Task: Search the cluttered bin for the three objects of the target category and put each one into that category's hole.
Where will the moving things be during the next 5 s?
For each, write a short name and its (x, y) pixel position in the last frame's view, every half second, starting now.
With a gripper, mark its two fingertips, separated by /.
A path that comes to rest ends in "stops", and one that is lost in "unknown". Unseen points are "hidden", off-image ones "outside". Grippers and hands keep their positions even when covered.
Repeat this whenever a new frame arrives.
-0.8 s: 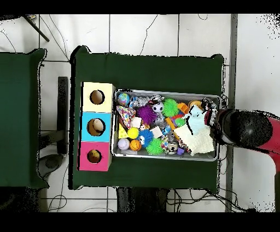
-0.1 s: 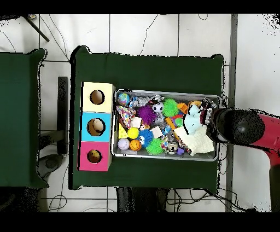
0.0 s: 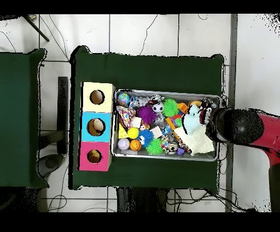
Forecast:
light blue cloth: (192, 120) (194, 120) (196, 120) (196, 119) (194, 119) (192, 117) (193, 114) (194, 112) (192, 111) (185, 109) (185, 109)
gripper: (210, 116)/(210, 116) (211, 117)/(211, 117) (215, 119)/(215, 119) (215, 117)/(215, 117) (210, 115)/(210, 115) (209, 113)/(209, 113) (211, 110)/(211, 110) (212, 107)/(212, 107) (211, 107)/(213, 107) (207, 106)/(217, 108) (206, 106)/(216, 107)

